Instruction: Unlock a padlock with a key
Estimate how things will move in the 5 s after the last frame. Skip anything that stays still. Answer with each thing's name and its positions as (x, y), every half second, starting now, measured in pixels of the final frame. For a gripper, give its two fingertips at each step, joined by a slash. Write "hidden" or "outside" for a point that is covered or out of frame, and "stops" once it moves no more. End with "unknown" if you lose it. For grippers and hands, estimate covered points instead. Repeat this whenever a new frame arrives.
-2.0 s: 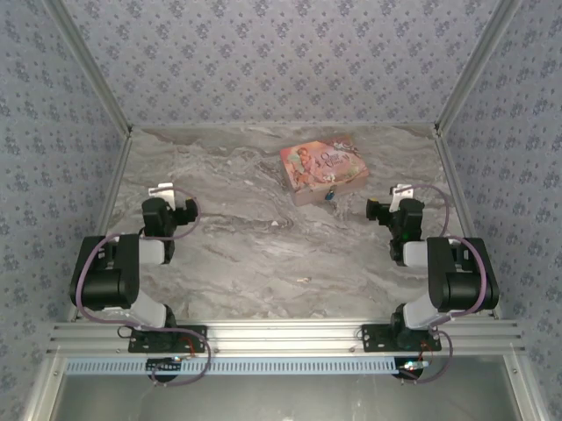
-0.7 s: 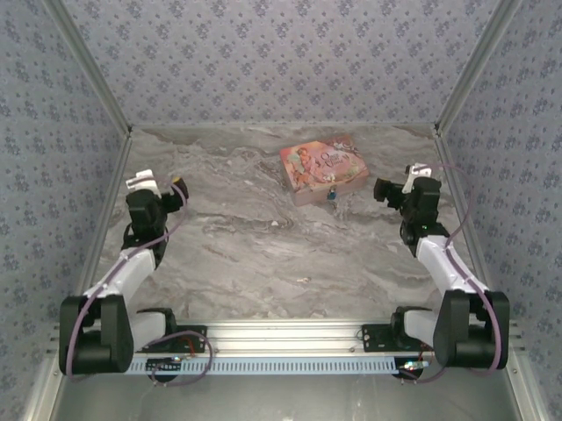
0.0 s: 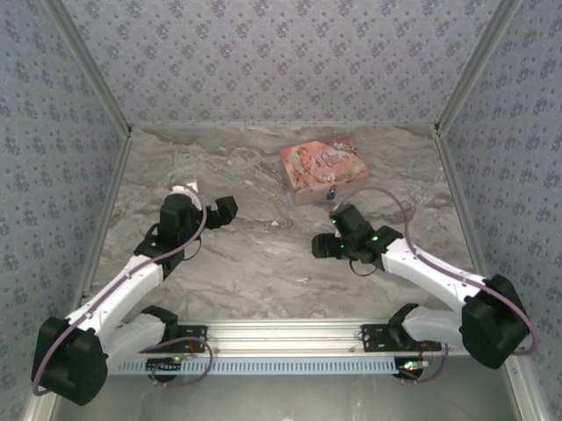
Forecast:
robot's left gripper: (203, 203)/(229, 196) (208, 206)/(233, 198) (206, 206)/(231, 197) (205, 206)/(231, 198) (204, 207)/(230, 198) (212, 195)/(233, 180) (231, 206)/(239, 182) (255, 220)/(254, 197) (261, 216)/(259, 200) (262, 210)/(261, 206) (258, 191)/(258, 191)
robot's right gripper: (316, 245)/(339, 244) (300, 270)/(316, 267) (299, 278)/(311, 275) (305, 279)/(311, 277) (306, 275)/(306, 275) (308, 236)/(309, 235) (296, 203)/(296, 203) (277, 202)/(277, 202) (269, 206)/(270, 206) (268, 208)/(268, 207) (269, 212)/(283, 200)

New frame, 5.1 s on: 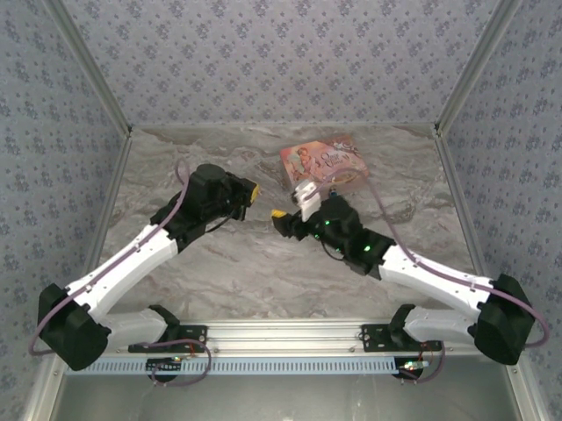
small silver key: hidden (265, 170) (280, 178) (281, 184) (281, 185) (281, 186) (281, 186) (285, 189) (304, 202) (317, 206) (329, 210)
robot's left gripper: (254, 184)/(254, 184) (260, 161)/(260, 161) (278, 162)/(278, 162) (281, 166)/(281, 166) (282, 170)/(282, 170) (282, 170)/(282, 170) (282, 170)/(282, 170) (280, 168)/(282, 170) (260, 161)/(283, 161) (273, 184)/(295, 174) (278, 193)/(299, 182)
robot's right gripper: (274, 208)/(292, 195) (293, 197)/(303, 193) (288, 191)/(290, 184) (280, 184)/(281, 178) (281, 184)/(282, 181) (284, 183)/(285, 180) (281, 185)/(282, 183) (282, 185)/(282, 185) (310, 196)/(310, 196) (331, 211)/(331, 211) (334, 213)/(334, 213)

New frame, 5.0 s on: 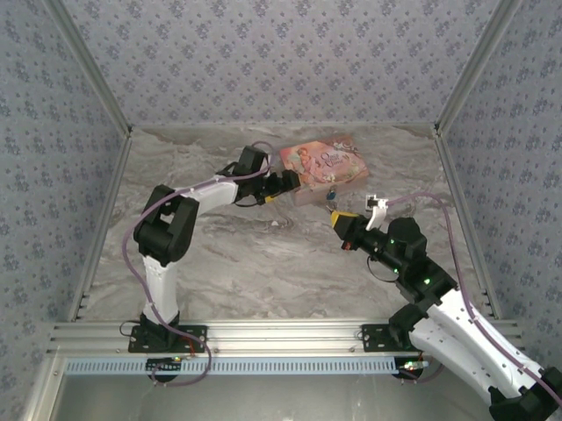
small silver key: (329, 210) (328, 211) (327, 212) (324, 212) (318, 213) (314, 217) (310, 220) (312, 224) (315, 226) stops
pink illustrated box: (324, 170) (314, 177) (303, 185) (295, 190) stops
small blue padlock: (331, 194) (314, 202) (297, 211) (283, 218) (283, 218) (282, 218) (282, 218) (282, 217) (282, 217) (285, 217) (287, 217)
robot's left gripper: (278, 193)/(299, 182) (277, 194)/(298, 184) (258, 206)/(279, 196) (231, 201)/(253, 189) (235, 203)/(257, 200) (251, 225)/(270, 230) (266, 220)/(282, 226) (274, 216)/(288, 221) (278, 215)/(289, 218) (285, 216)/(294, 219) (287, 215)/(294, 216)
robot's right gripper: (334, 213)/(334, 213) (334, 213)/(334, 213) (330, 214)/(331, 214) (328, 215)/(329, 214) (321, 214)/(321, 214) (314, 220)/(314, 220) (312, 223)/(312, 223) (315, 228)/(315, 228) (320, 230)/(320, 229) stops

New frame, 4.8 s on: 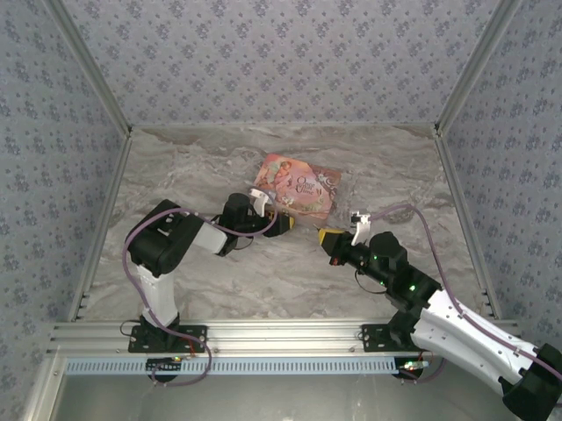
small silver key: (317, 228) (317, 228) (317, 229) (317, 229) (317, 230) (317, 230) (316, 230) (315, 232) (319, 216) (314, 191) (312, 185)
robot's right gripper: (321, 231)/(321, 231) (321, 231)/(321, 231) (321, 232)/(321, 232) (321, 232)/(321, 232) (321, 232)/(321, 232) (321, 232)/(321, 232) (320, 233)/(320, 233) (318, 235)/(319, 235) (323, 222)/(323, 222) (314, 181)/(314, 181) (314, 189)/(314, 189)

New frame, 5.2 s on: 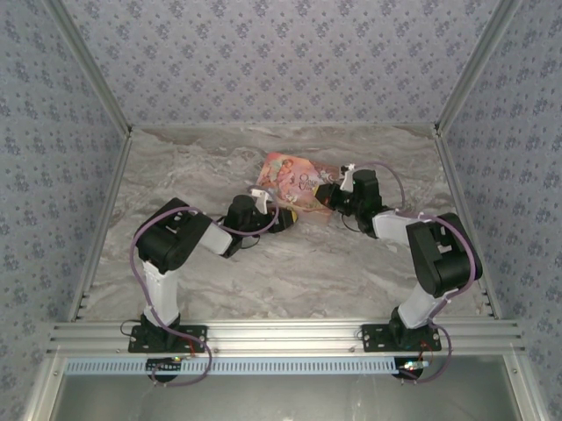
small silver key: (313, 188) (307, 192) (304, 195) (304, 195) (304, 195) (304, 195) (310, 201) (311, 218) (309, 234) (309, 227) (306, 230)
pink illustrated box: (299, 188) (299, 188) (300, 189) (300, 189) (300, 189) (300, 189) (301, 189) (303, 191) (305, 192) (306, 191) (310, 192)
robot's right gripper: (314, 190)/(315, 190) (307, 196)/(307, 196) (306, 197)/(307, 197) (306, 197)/(307, 197) (306, 197)/(306, 197) (306, 197)/(306, 197) (309, 202)/(309, 202) (317, 235)/(317, 235) (311, 233)/(311, 234) (312, 229)/(313, 229) (308, 234)/(309, 234)

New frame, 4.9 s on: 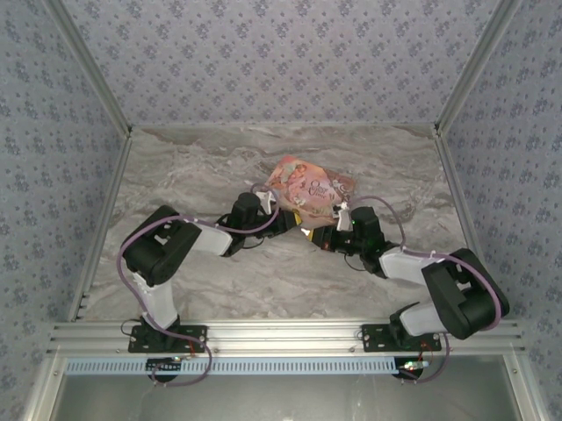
small silver key: (306, 232) (306, 225) (306, 219) (306, 217) (306, 217) (305, 216) (301, 199) stops
pink illustrated box: (310, 192) (309, 190) (307, 188) (306, 186) (305, 186) (303, 189) (300, 191) stops
robot's left gripper: (299, 217)/(300, 217) (300, 216)/(301, 215) (300, 211)/(301, 211) (300, 209)/(301, 208) (300, 209)/(301, 208) (294, 214)/(295, 213) (289, 218)/(291, 217) (289, 218)/(293, 214) (291, 221)/(295, 216) stops
robot's right gripper: (308, 233)/(309, 233) (310, 227)/(310, 227) (311, 221)/(311, 222) (309, 218)/(309, 218) (309, 219)/(309, 219) (310, 219)/(310, 219) (304, 200)/(305, 200) stops

